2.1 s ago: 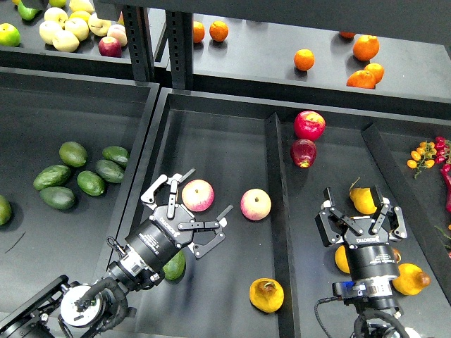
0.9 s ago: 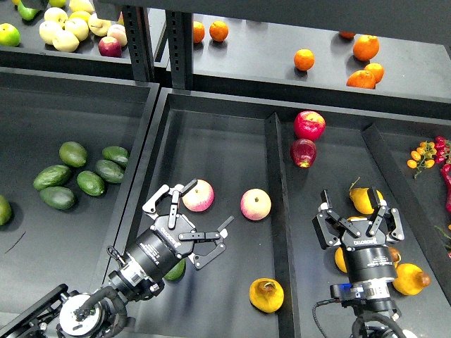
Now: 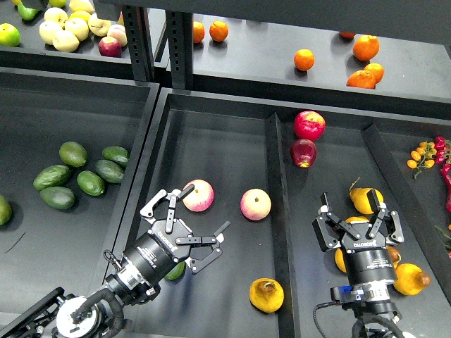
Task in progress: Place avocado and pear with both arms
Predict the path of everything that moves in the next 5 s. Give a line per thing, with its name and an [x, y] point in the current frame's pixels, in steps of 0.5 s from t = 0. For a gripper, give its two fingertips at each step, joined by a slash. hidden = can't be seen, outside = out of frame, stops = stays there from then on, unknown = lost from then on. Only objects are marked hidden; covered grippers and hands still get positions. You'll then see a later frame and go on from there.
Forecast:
robot's left gripper: [198, 194]/[229, 229] [202, 193]/[232, 228] [248, 200]/[257, 248] [230, 225]/[205, 259] [214, 273]/[175, 283] [208, 261]/[169, 263] [194, 251]/[157, 253] [189, 253]/[153, 256] [178, 251]/[142, 255] [177, 248]/[142, 253] [173, 247]/[139, 253]
robot's right gripper: [366, 197]/[324, 198] [367, 198]/[325, 199] [368, 173]/[326, 175] [388, 143]/[345, 143] [402, 98]/[357, 98] [403, 95]/[358, 95] [403, 95]/[358, 95] [404, 94]/[359, 93] [406, 91]/[360, 91] stops

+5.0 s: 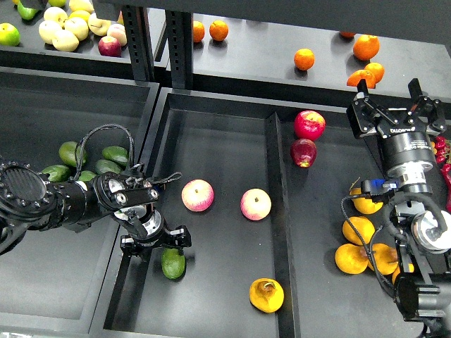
green avocado: [173, 264] [172, 264] [175, 266] [182, 270] [176, 251] [124, 165] [84, 187] [92, 209] [94, 217] [97, 230] [94, 233]
robot's left gripper: [173, 247]/[139, 253] [174, 249]/[142, 256] [174, 255]/[151, 261] [182, 263]/[177, 265] [185, 207]/[180, 209] [110, 150]/[104, 153] [79, 184]/[73, 189] [91, 209]/[82, 215] [97, 219]/[80, 229] [99, 216]/[72, 231] [86, 178]/[53, 197]
robot's right gripper: [406, 89]/[360, 89] [406, 90]/[360, 89] [406, 90]/[360, 90] [406, 94]/[360, 94] [405, 98]/[359, 97] [404, 98]/[359, 98] [404, 102]/[359, 101] [405, 105]/[359, 104] [405, 107]/[359, 106] stops

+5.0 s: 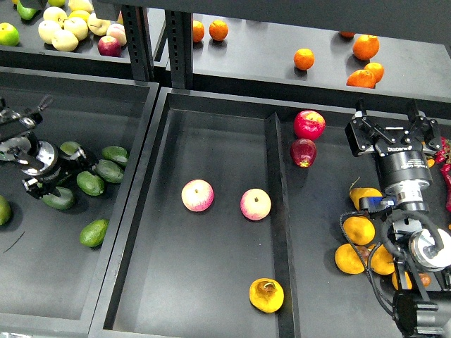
yellow pear: [266, 295] [266, 295] [266, 295] [266, 295] [266, 295] [266, 295] [266, 295] [266, 295] [266, 296] [287, 273] [308, 249]
robot's left gripper: [86, 177]/[53, 196] [102, 110]/[94, 146] [134, 129]/[152, 163] [152, 146]/[183, 173] [138, 159]/[170, 184] [143, 162]/[175, 187] [143, 162]/[175, 188] [142, 165]/[174, 191] stops
robot's right gripper: [403, 109]/[358, 108] [400, 109]/[355, 108] [389, 128]/[346, 128] [361, 156]/[326, 181] [316, 209]/[307, 252] [297, 263]/[302, 304] [279, 274]/[285, 314] [269, 278]/[273, 313] [264, 287]/[265, 298] [262, 278]/[262, 280] [292, 234]/[292, 237]

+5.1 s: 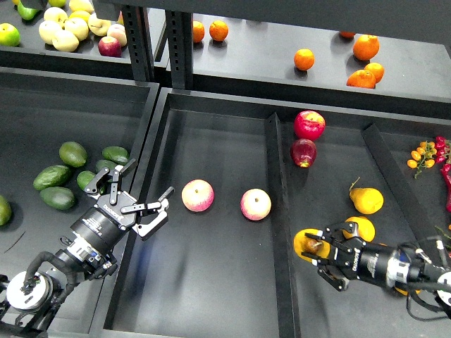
yellow pear: [311, 245] [354, 285] [380, 306] [382, 310] stops
robot's left gripper: [142, 168]/[174, 194] [144, 169]/[176, 196] [143, 173]/[175, 199] [143, 174]/[175, 200] [145, 176]/[177, 203] [145, 176]/[177, 202] [148, 177]/[179, 205] [149, 179]/[180, 207] [157, 184]/[187, 211] [172, 143]/[204, 171] [176, 158]/[207, 186]
robot's right gripper: [309, 239]/[309, 242] [369, 291]/[368, 294] [381, 301]/[379, 306] [383, 296]/[378, 316] [394, 283]/[385, 321] [386, 197]/[365, 229] [325, 177]/[295, 199] [318, 209]/[287, 225] [323, 217]/[290, 228] [338, 174]/[300, 184] [339, 191]/[302, 197]

